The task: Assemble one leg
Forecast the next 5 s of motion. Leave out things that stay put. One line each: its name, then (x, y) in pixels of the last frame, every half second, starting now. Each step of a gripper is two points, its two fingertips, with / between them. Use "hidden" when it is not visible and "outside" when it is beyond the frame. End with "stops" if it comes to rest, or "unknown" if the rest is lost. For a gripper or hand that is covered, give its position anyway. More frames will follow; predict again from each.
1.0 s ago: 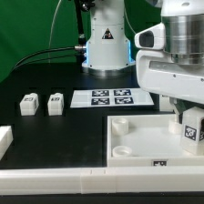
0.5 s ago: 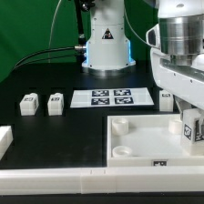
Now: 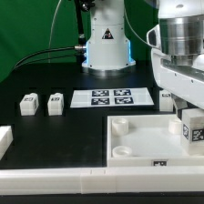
gripper: (185, 120)/outside (176, 123)/outside (177, 127)/outside (178, 130)/outside (188, 128)/outside (186, 127)/outside (183, 125)/(202, 129) (186, 124)/(198, 130) (189, 124)/(198, 131) (185, 120)/outside (177, 123)/outside

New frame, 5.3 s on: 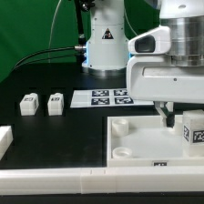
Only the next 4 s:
gripper: (174, 127)/outside (173, 129)/outside (184, 128)/(202, 127) (184, 128)/(202, 128) (185, 126)/(202, 130) (192, 124)/(202, 131) (196, 124)/(197, 132) (197, 121)/(196, 135) (198, 120)/(196, 137)

